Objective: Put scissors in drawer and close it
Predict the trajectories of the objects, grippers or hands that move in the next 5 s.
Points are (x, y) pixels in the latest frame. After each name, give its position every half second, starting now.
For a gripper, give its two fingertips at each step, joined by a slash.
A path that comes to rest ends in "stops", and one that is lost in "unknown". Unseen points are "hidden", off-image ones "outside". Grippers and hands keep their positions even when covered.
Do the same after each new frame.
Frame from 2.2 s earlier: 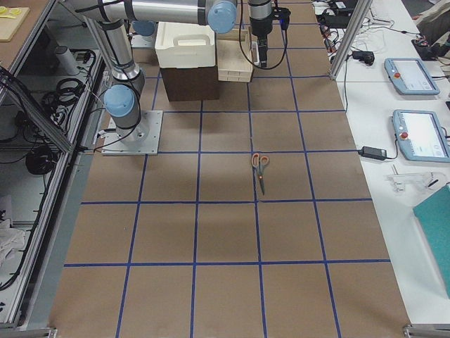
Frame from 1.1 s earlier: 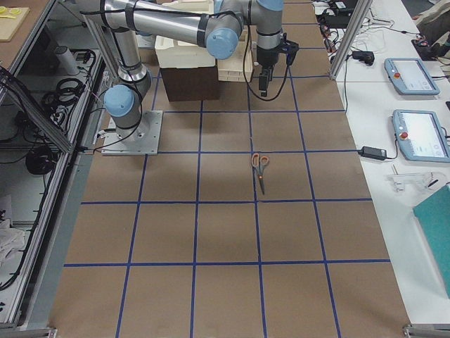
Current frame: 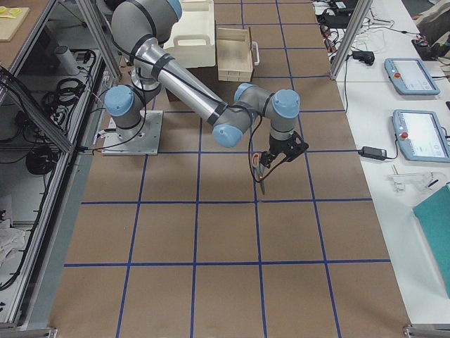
orange-handled scissors: (260, 169) (260, 169) (260, 169) (260, 169) (260, 169) (259, 169) (262, 161) (268, 150) (271, 128) (269, 100) (260, 76)
robot's right gripper: (285, 155)/(268, 167) (276, 164)/(256, 168) (273, 163)/(253, 165) (268, 166)/(250, 166) (265, 169)/(248, 169) (262, 171)/(252, 170) (261, 171)/(254, 170) (268, 163)/(261, 164) (277, 131)/(270, 132) (275, 95)/(268, 97) (268, 65)/(261, 66)

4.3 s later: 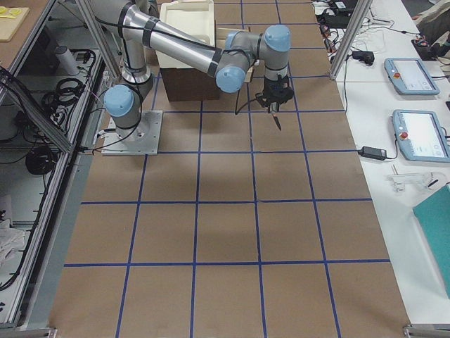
orange-handled scissors: (272, 109) (264, 86) (255, 62) (247, 39) (242, 40) (239, 44) (236, 48) (234, 52) stops
robot's right gripper: (277, 110)/(269, 111) (271, 77)/(264, 79) (262, 51)/(256, 52) (251, 42)/(244, 43) (246, 43)/(239, 43) (242, 45)/(236, 45) (238, 49)/(232, 49) (237, 54)/(231, 54) (238, 57)/(232, 56) (238, 58)/(232, 57) (242, 53)/(231, 53)

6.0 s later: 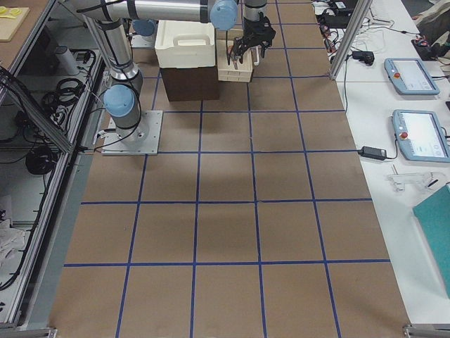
robot's left gripper: outside outside outside outside outside outside outside (267, 23)/(269, 33) (265, 42)/(269, 53) (260, 50)/(263, 61) (255, 49)/(258, 61)
robot's right gripper: (262, 57)/(242, 62) (252, 52)/(236, 61) (245, 46)/(235, 57) (246, 44)/(243, 56) (248, 40)/(245, 53) (246, 37)/(246, 51) (242, 40)/(243, 53) stops

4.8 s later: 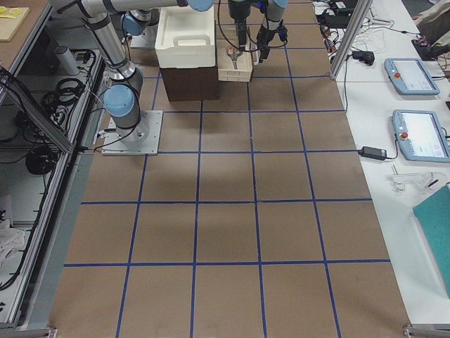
orange-handled scissors: (234, 55) (230, 54) (225, 54) (220, 54) hidden hidden hidden hidden hidden hidden hidden
wooden drawer with white handle: (236, 54) (230, 53) (225, 53) (218, 52) (213, 52) (207, 53) (203, 53) stops
robot's left gripper: (257, 50)/(260, 62) (253, 47)/(256, 59) (247, 44)/(250, 56) (241, 43)/(245, 54) (236, 44)/(239, 55) (230, 45)/(233, 57) (226, 47)/(229, 58) (222, 47)/(225, 58) (227, 48)/(230, 59) (241, 41)/(244, 51) (238, 11)/(241, 21)

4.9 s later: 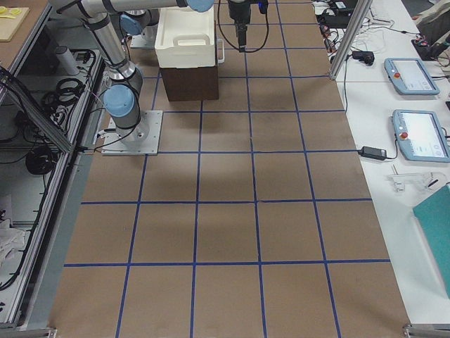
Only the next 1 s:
robot's left gripper: (242, 21)/(245, 31) outside/(231, 8) outside

